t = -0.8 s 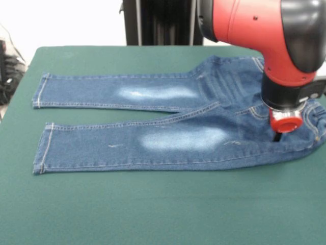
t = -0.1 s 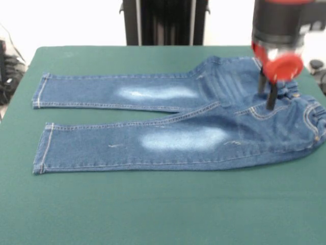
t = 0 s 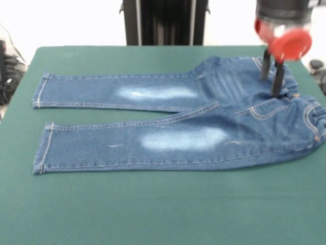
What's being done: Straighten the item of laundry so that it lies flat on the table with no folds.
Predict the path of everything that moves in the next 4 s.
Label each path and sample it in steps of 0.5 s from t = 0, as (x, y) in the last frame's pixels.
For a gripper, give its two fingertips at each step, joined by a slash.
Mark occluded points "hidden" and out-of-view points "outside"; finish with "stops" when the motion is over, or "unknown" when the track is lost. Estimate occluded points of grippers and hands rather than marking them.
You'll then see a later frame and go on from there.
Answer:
gripper: (274, 92)/(266, 79) (266, 63)/(256, 52) (254, 68)/(246, 57) (266, 88)/(257, 75) (267, 124)/(257, 110) (271, 146)/(262, 131) (295, 155)/(285, 140) (305, 168)/(294, 153) (312, 176)/(299, 159)

